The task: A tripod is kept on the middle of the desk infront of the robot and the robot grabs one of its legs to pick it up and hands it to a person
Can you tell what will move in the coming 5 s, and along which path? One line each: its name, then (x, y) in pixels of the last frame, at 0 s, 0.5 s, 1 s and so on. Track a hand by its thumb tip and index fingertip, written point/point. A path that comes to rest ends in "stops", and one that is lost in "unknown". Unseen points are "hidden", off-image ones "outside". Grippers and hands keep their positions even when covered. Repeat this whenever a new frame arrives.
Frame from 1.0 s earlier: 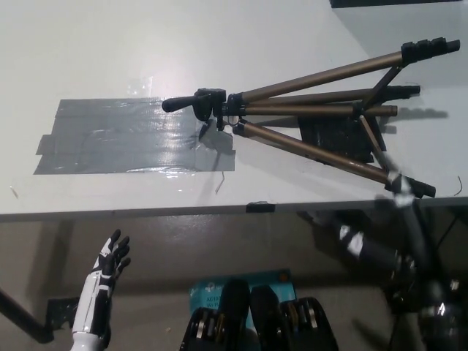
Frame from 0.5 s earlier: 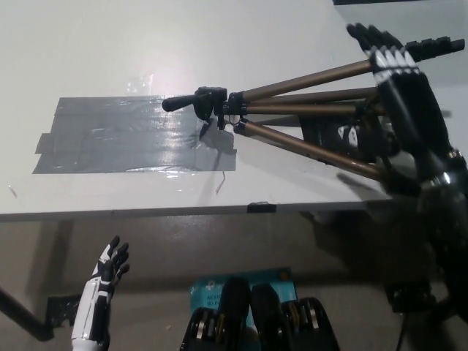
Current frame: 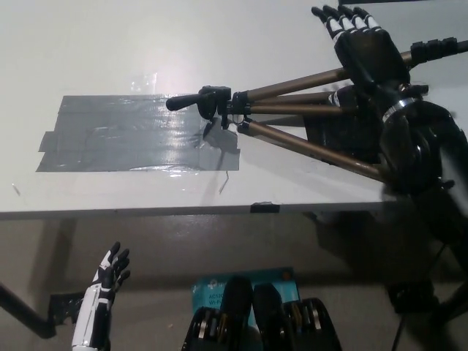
bronze and black tripod: (325, 110) (325, 109) (324, 109) (322, 109) (310, 100) (281, 75) (263, 71) (263, 70) (212, 33) hidden hidden
left robot hand: (129, 273)/(118, 243) (134, 271)/(124, 241) (135, 271)/(125, 241) (136, 272)/(126, 242) (141, 273)/(128, 241) (146, 277)/(130, 242) (152, 284)/(133, 246) (155, 289)/(135, 249) (154, 287)/(135, 247) (152, 284)/(135, 246) (151, 277)/(134, 240)
right robot hand: (329, 98)/(313, 9) (338, 105)/(318, 29) (334, 83)/(321, 62) (332, 82)/(314, 47) (322, 71)/(302, 17) (303, 49)/(290, 12) (285, 50)/(277, 21) (283, 52)/(276, 24) (275, 72)/(269, 3) (318, 103)/(313, 11) (366, 170)/(372, 67)
person's hand: outside outside outside outside outside (277, 21)/(292, 17) (259, 32)/(276, 32) (250, 33)/(269, 35) outside outside outside

